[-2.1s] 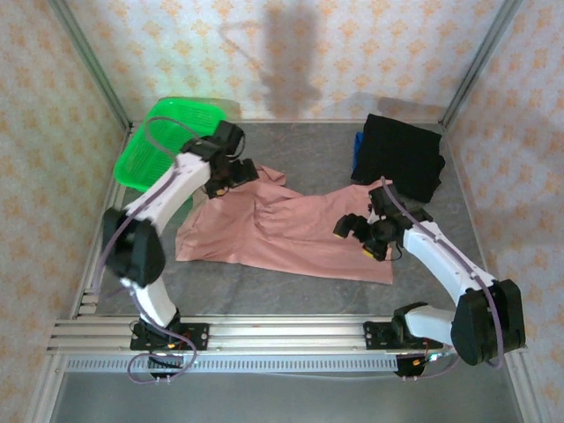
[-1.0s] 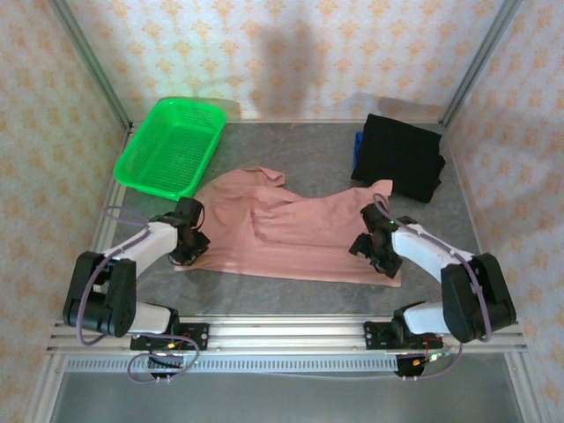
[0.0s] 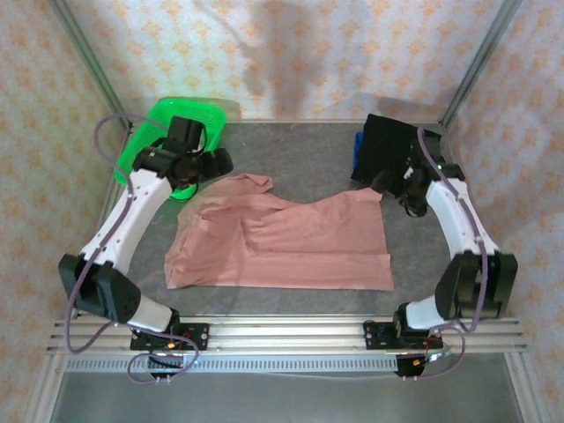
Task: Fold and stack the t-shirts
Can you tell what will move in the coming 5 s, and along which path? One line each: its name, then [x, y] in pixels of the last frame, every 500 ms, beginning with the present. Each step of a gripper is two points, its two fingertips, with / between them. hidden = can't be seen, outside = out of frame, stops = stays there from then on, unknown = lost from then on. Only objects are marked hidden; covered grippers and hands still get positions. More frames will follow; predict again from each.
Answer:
robot's left gripper: [195, 176]/[224, 165] [226, 176]/[252, 171] [230, 190]/[254, 183] [224, 178]/[247, 167] [245, 181]/[261, 176] [254, 186]/[267, 177] [250, 184]/[263, 175] [264, 178]/[275, 170] [266, 185]/[276, 176] [261, 182]/[270, 174] [263, 176]/[268, 171]
robot's right gripper: [379, 190]/[406, 205] [367, 189]/[385, 199] [373, 190]/[375, 192] [384, 190]/[384, 190] [382, 197]/[382, 197] [381, 202]/[381, 203] stops

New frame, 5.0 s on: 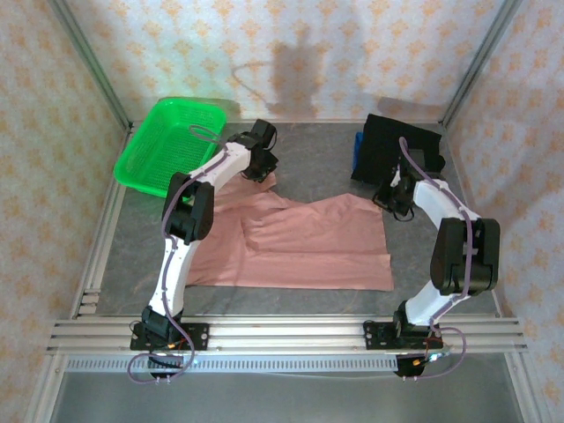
pink t-shirt: [280, 241] [280, 241] [281, 229] [281, 226] [282, 226] [281, 235] [280, 245] stops
robot's left gripper: [263, 176]/[268, 171] [254, 168]/[254, 168] [226, 127]/[226, 127] [211, 142]/[211, 142] [212, 139]/[212, 139] [190, 169]/[190, 169] [185, 212]/[185, 212] [182, 245]/[182, 245] [184, 269]/[186, 266] [177, 247]/[193, 232] [210, 240]/[227, 237]
robot's right gripper: [378, 204]/[378, 204] [379, 198]/[379, 198] [388, 178]/[388, 178] [390, 192]/[390, 192] [392, 188]/[392, 188] [394, 201]/[394, 201] [394, 225]/[394, 225] [394, 240]/[394, 240] [392, 250]/[395, 253] [381, 230]/[401, 250] [361, 227]/[384, 244]

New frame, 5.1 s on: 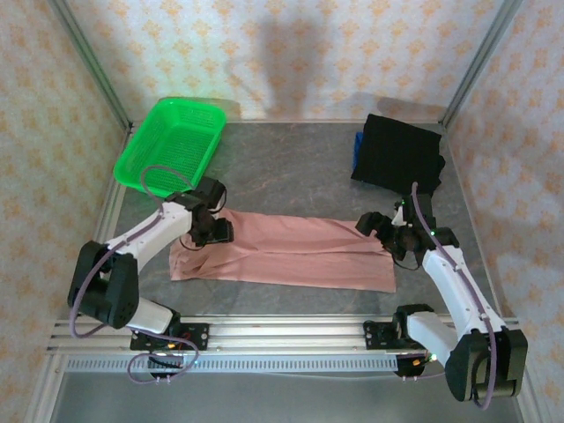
pink t-shirt: [280, 249] [280, 249] [280, 249] [280, 249] [280, 249] [280, 249] [279, 252] [283, 244] [286, 241] stops
robot's left gripper: [212, 241]/[227, 239] [219, 238]/[227, 238] [224, 247]/[224, 247] [234, 265]/[236, 265] [217, 247]/[238, 244] [203, 240]/[220, 232] [195, 243]/[212, 234] [199, 238]/[216, 229] [199, 223]/[220, 212] [186, 231]/[211, 215] [203, 244]/[218, 236]
robot's right gripper: [360, 227]/[383, 243] [358, 226]/[381, 242] [358, 226]/[380, 242] [357, 227]/[380, 243] [357, 221]/[379, 238] [358, 221]/[373, 235] [368, 242]/[385, 257] [376, 231]/[393, 247] [389, 203]/[411, 225] [363, 228]/[388, 246] [362, 250]/[375, 259]

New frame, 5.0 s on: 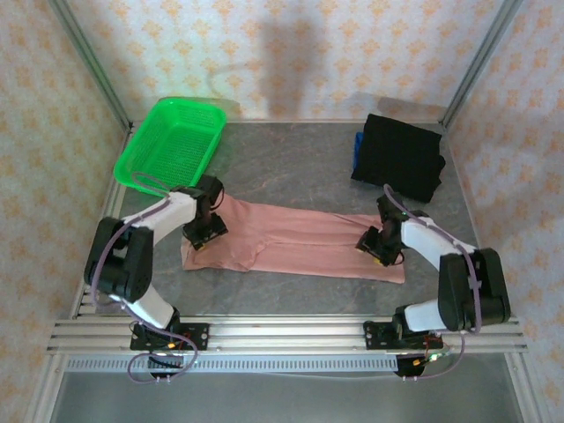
pink t-shirt: [288, 239] [288, 222] [285, 212] [279, 212] [279, 212] [279, 212] [279, 212] [279, 212] [279, 213] [276, 216] [270, 220]
robot's left gripper: [203, 244]/[218, 236] [219, 210]/[230, 205] [246, 170]/[256, 165] [257, 160]/[273, 151] [241, 153]/[265, 140] [237, 283]/[253, 277] [255, 281]/[267, 274] [270, 284]/[280, 279] [275, 285]/[275, 285] [253, 283]/[253, 283] [239, 290]/[239, 290]
robot's right gripper: [362, 250]/[375, 259] [350, 249]/[358, 254] [297, 254]/[304, 260] [255, 249]/[266, 262] [300, 221]/[321, 234] [328, 279]/[344, 286] [326, 277]/[338, 283] [320, 278]/[332, 283] [323, 282]/[329, 284] [321, 269]/[321, 269] [315, 282]/[315, 282]

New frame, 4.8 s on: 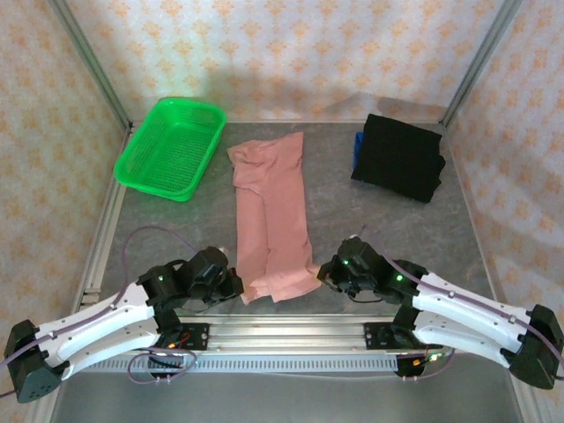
pink t-shirt: [271, 219] [269, 223] [269, 208] [269, 199] [269, 198] [269, 197] [269, 197] [269, 197] [269, 197] [270, 195] [272, 191]
robot's left gripper: [243, 288]/[243, 288] [235, 291]/[235, 291] [240, 258]/[240, 258] [237, 234]/[237, 234] [238, 217]/[238, 217] [241, 212]/[241, 212] [227, 179]/[247, 167] [214, 248]/[234, 234] [222, 255]/[231, 248] [243, 230]/[244, 229] [251, 217]/[251, 216]
robot's right gripper: [319, 275]/[319, 275] [310, 285]/[310, 285] [309, 246]/[309, 246] [304, 214]/[304, 214] [302, 201]/[302, 202] [294, 200]/[298, 202] [291, 174]/[311, 186] [302, 233]/[323, 245] [294, 235]/[311, 246] [276, 233]/[280, 236] [266, 236]/[267, 236]

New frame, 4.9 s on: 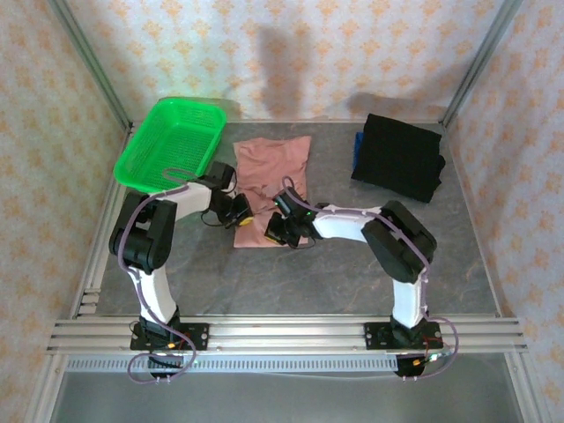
pink t-shirt: [271, 191] [276, 189] [274, 190] [274, 190] [277, 191] [277, 191] [277, 191] [278, 191] [278, 191] [279, 191] [284, 188]
robot's left gripper: [250, 219]/[251, 218] [255, 205]/[255, 204] [252, 179]/[260, 172] [236, 212]/[248, 203] [230, 227]/[240, 220] [222, 248]/[235, 238] [224, 248]/[237, 236] [224, 249]/[237, 236] [226, 249]/[237, 236] [239, 240]/[244, 235] [259, 226]/[259, 226]
robot's right gripper: [268, 236]/[269, 237] [259, 233]/[259, 233] [256, 235]/[256, 235] [255, 235]/[256, 236] [278, 228]/[282, 231] [289, 209]/[292, 211] [290, 190]/[297, 196] [299, 204]/[312, 213] [290, 238]/[303, 248] [300, 246]/[301, 247] [300, 244]/[300, 244]

